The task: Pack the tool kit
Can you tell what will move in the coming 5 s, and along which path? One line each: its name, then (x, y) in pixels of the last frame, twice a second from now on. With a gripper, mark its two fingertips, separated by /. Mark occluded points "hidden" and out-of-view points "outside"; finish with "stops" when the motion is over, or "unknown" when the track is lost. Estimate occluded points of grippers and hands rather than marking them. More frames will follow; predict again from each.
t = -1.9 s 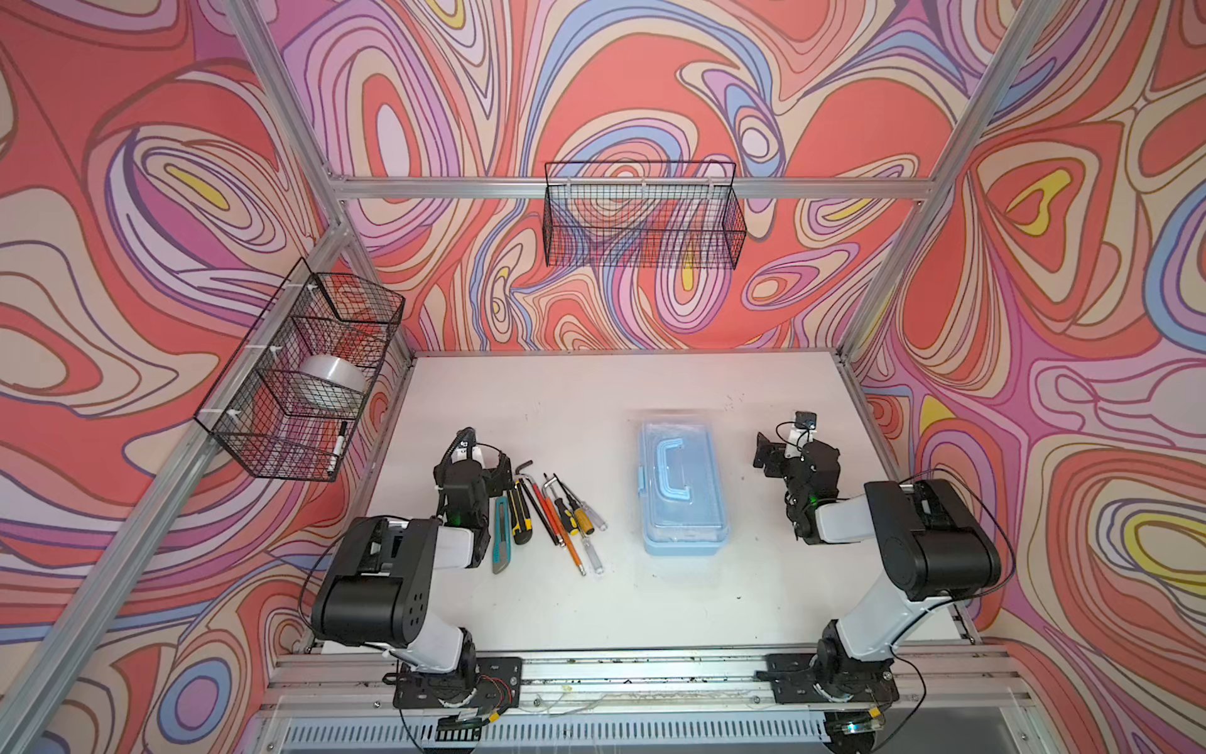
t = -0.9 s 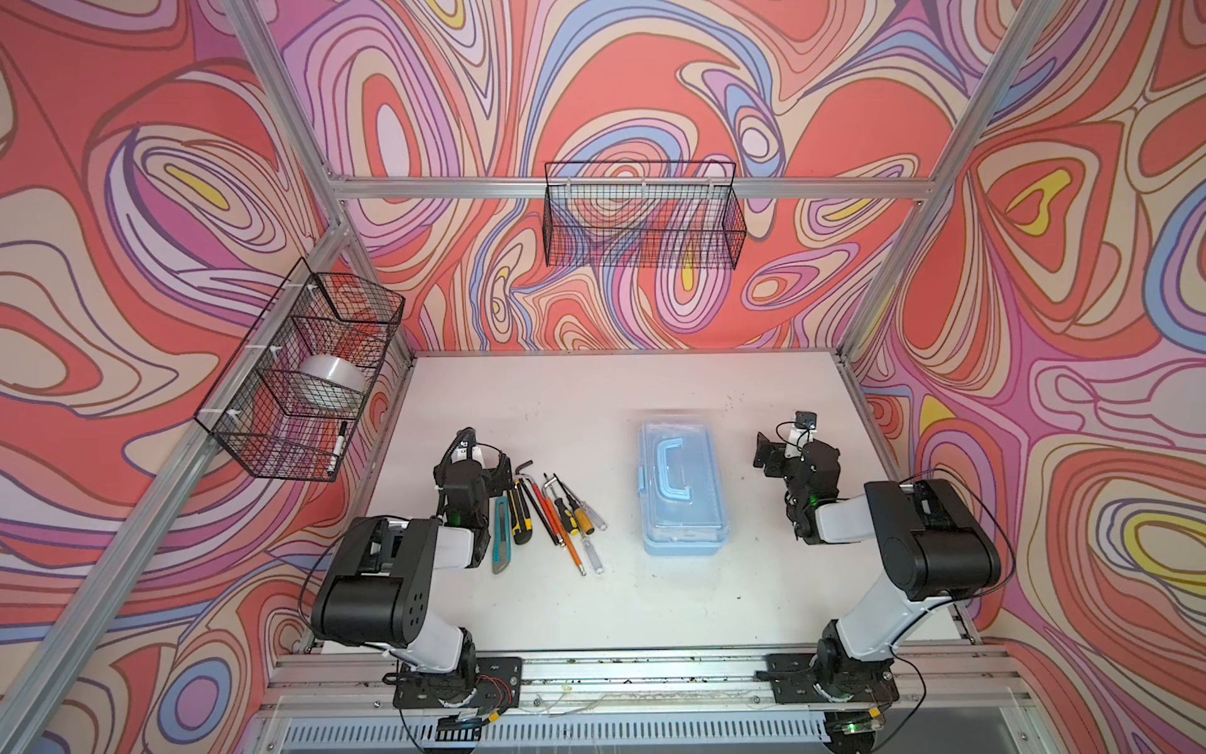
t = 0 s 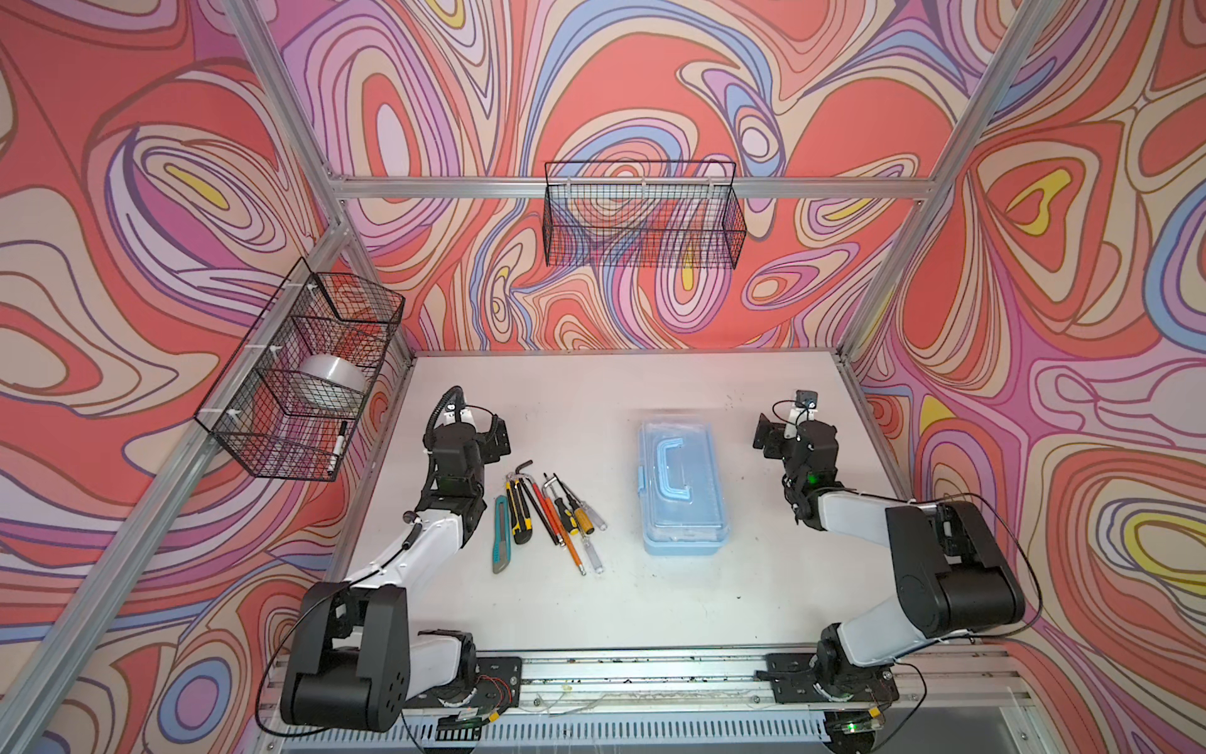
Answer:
robot's left gripper: (448, 426)/(496, 418) (491, 452)/(533, 440) (550, 460)/(586, 454) (575, 467)/(610, 463) (580, 472)/(613, 469) (595, 479)/(627, 476) (595, 479)/(628, 477) (596, 477)/(629, 474) (610, 469)/(640, 467) (623, 477)/(646, 473) (635, 481)/(649, 472)
robot's right gripper: (761, 417)/(805, 421) (723, 403)/(765, 410) (683, 418)/(707, 422) (655, 450)/(672, 453) (651, 468)/(669, 473) (637, 467)/(651, 473) (635, 463)/(645, 470) (635, 461)/(642, 467) (654, 462)/(656, 464) (671, 457)/(672, 460) (672, 456)/(673, 459)

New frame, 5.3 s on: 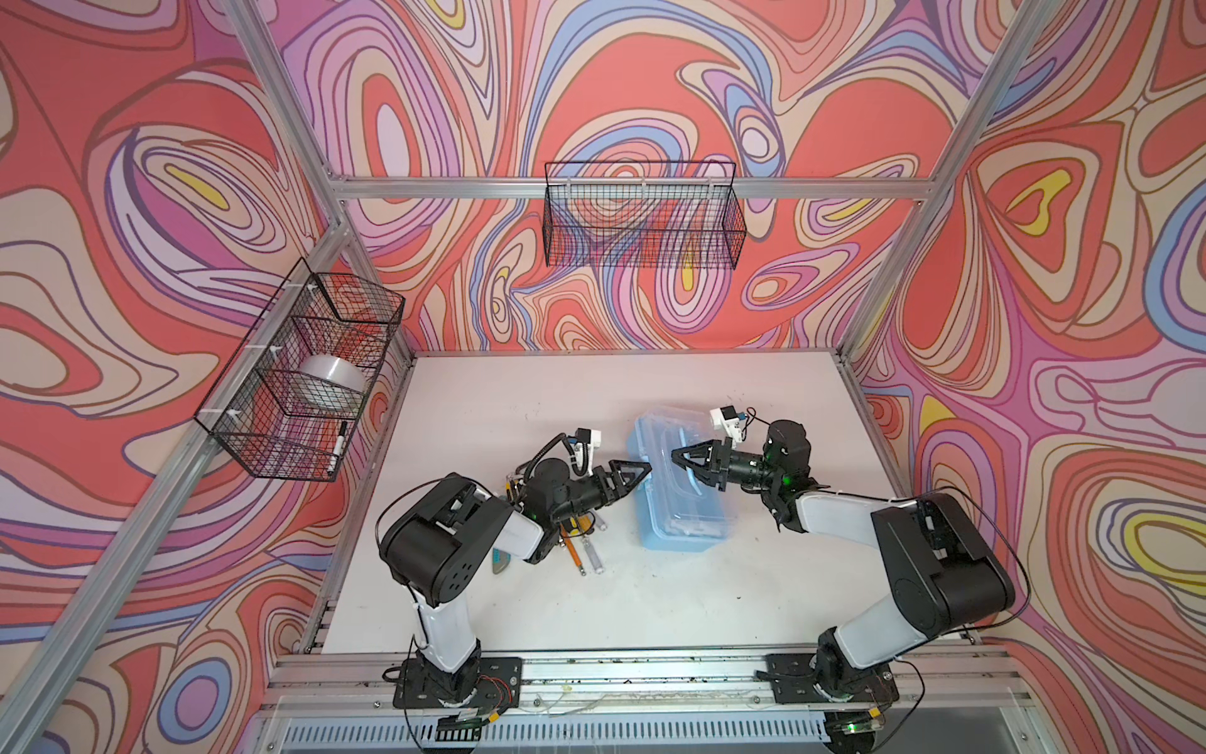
robot's left gripper: (639, 478)/(651, 469) (635, 464)/(643, 454) (624, 461)/(631, 451) (634, 467)/(642, 457) (640, 463)/(647, 448) (640, 463)/(646, 447) (636, 456)/(640, 440) (605, 451)/(608, 434) (599, 454)/(613, 441) (608, 461)/(627, 449) (626, 448)/(646, 437)

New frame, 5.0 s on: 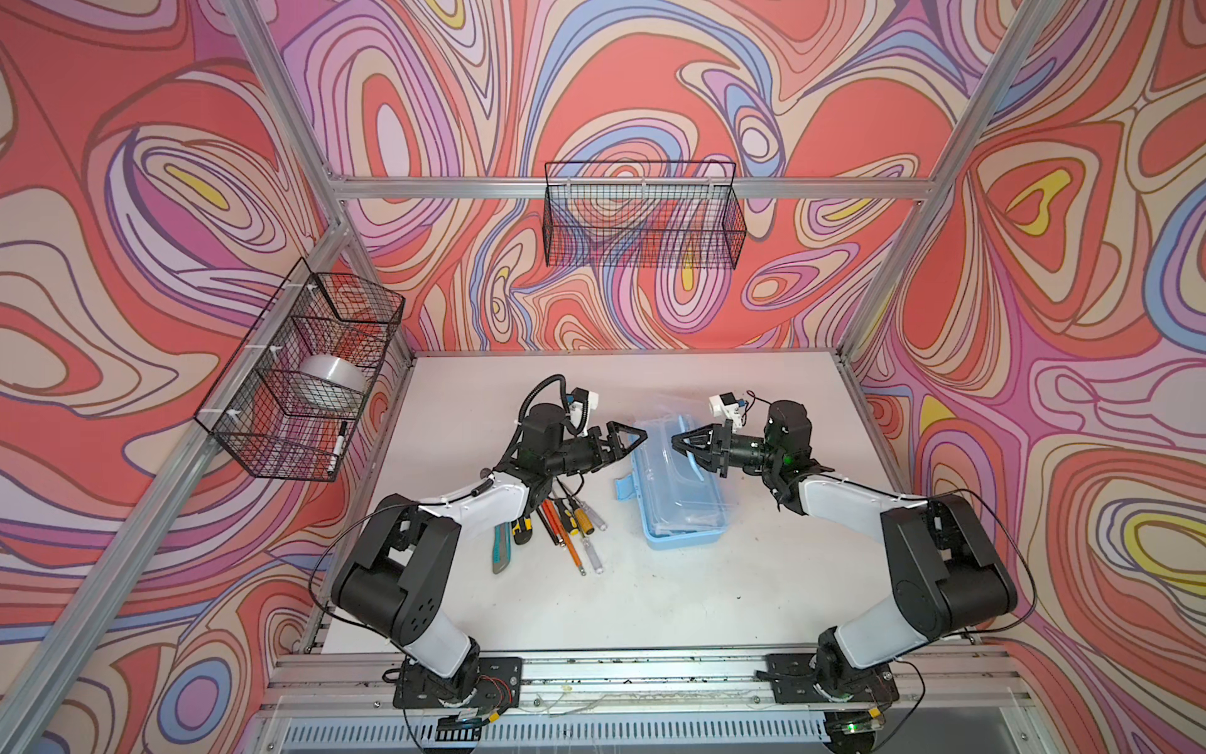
blue toolbox with clear lid: (675, 479) (671, 479) (673, 479) (680, 478) (687, 477) (697, 478) (706, 479) stops
robot's left gripper: (626, 448)/(646, 437) (645, 444)/(663, 433) (655, 440)/(674, 429) (668, 428)/(687, 418) (720, 414)/(741, 407) (730, 409)/(755, 402) (715, 415)/(745, 411) (647, 408)/(687, 407) (506, 484)/(551, 472) (487, 521)/(514, 510) (486, 534)/(511, 522)
robot's right gripper: (672, 440)/(672, 444) (673, 443)/(673, 447) (676, 440)/(681, 453) (712, 439)/(730, 452) (757, 435)/(784, 446) (759, 436)/(786, 447) (747, 426)/(772, 434) (682, 458)/(705, 456) (628, 484)/(647, 479) (609, 488)/(627, 483) (607, 492)/(624, 487)

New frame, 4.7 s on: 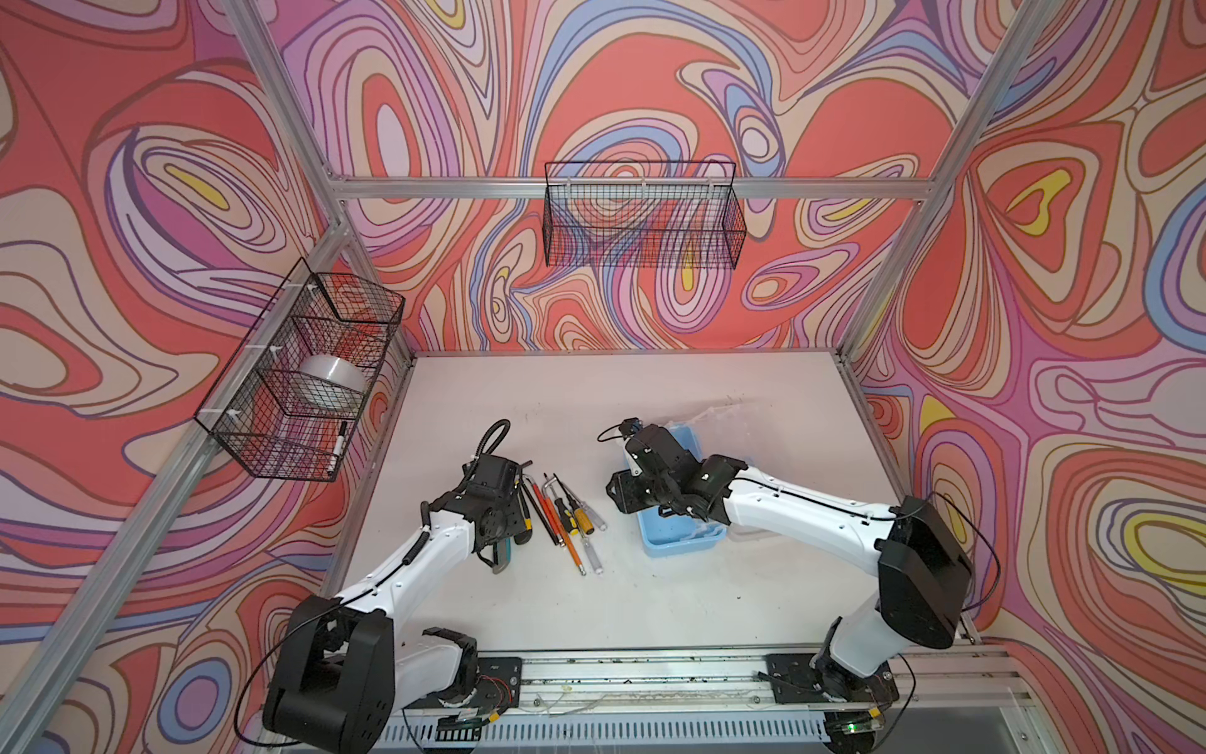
teal utility knife: (499, 533) (499, 533) (499, 533) (501, 533) (503, 533) (503, 531) (518, 517) (592, 500) (605, 496) (591, 498) (590, 498)
robot's left gripper: (486, 531)/(513, 519) (487, 536)/(511, 525) (486, 535)/(508, 525) (491, 533)/(509, 525) (493, 532)/(509, 525) (496, 530)/(507, 525) (497, 506)/(507, 501) (552, 476)/(562, 472) (657, 451)/(663, 450) (555, 455)/(585, 445) (502, 490)/(532, 473)
robot's right gripper: (608, 490)/(625, 485) (606, 491)/(623, 486) (605, 489)/(623, 484) (608, 487)/(626, 482) (610, 484)/(627, 480) (611, 484)/(629, 480) (628, 477)/(645, 475) (673, 441)/(692, 442) (727, 418)/(748, 422) (648, 442)/(668, 436) (591, 477)/(605, 466)

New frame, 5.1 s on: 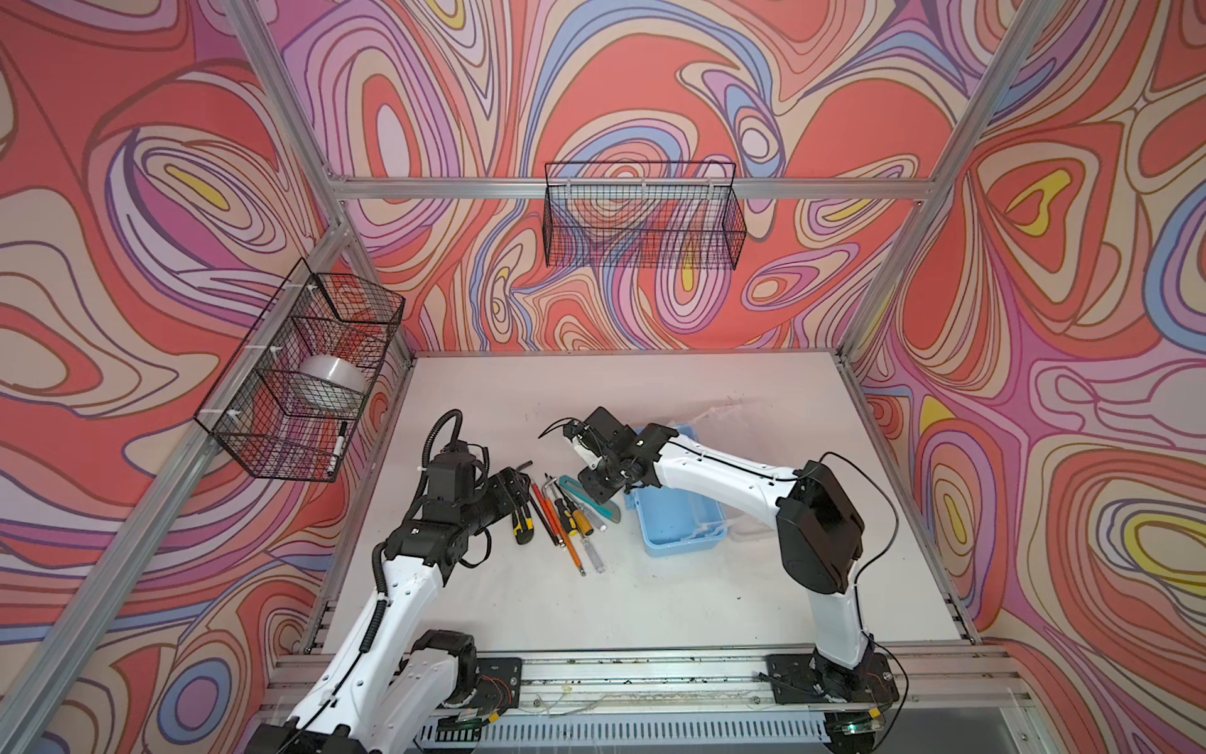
teal utility knife: (590, 498) (590, 498) (590, 498) (590, 498) (590, 497) (588, 487) (601, 465) (668, 465) (679, 471) (690, 476) (695, 479)
robot's left gripper: (499, 496)/(528, 478) (506, 500)/(534, 483) (507, 499)/(534, 482) (508, 501)/(535, 484) (508, 501)/(535, 484) (508, 502)/(535, 485) (509, 500)/(535, 484) (510, 497)/(536, 481) (510, 497)/(537, 481) (499, 509)/(527, 491) (493, 524)/(520, 505)
robot's right gripper: (587, 486)/(600, 474) (591, 500)/(604, 487) (590, 503)/(604, 489) (589, 506)/(601, 495) (589, 505)/(598, 496) (586, 497)/(596, 489) (592, 467)/(603, 459) (684, 470)/(697, 466) (694, 478)/(711, 473) (656, 451)/(672, 445) (580, 523)/(589, 518)

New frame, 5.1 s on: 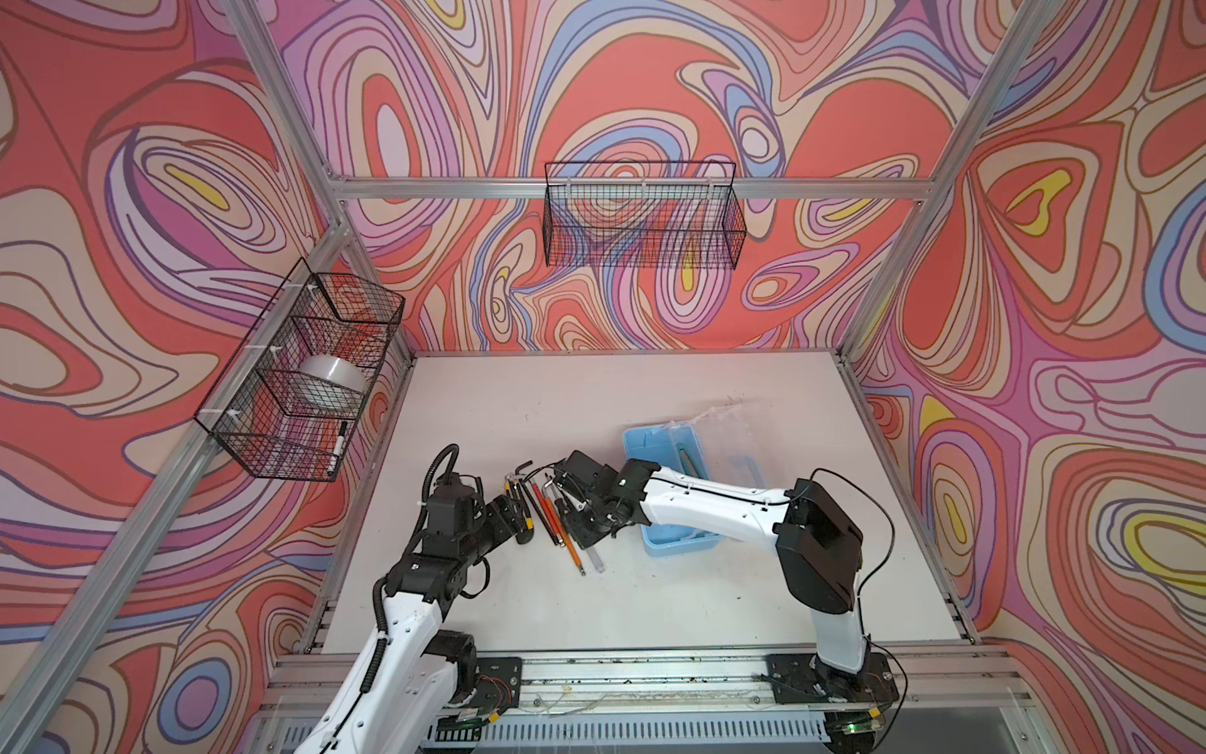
orange-handled tool: (562, 532) (562, 532) (562, 532) (562, 532) (563, 532) (566, 532) (573, 518) (641, 478) (654, 486) (654, 496) (654, 499)
robot's right gripper: (576, 531)/(586, 525) (569, 551)/(577, 545) (568, 551)/(577, 545) (566, 546)/(572, 542) (568, 544)/(570, 543) (573, 546)/(575, 545) (574, 534)/(575, 533) (647, 483)/(649, 482) (658, 499)/(660, 499) (652, 502)/(660, 501) (645, 476)/(655, 475)

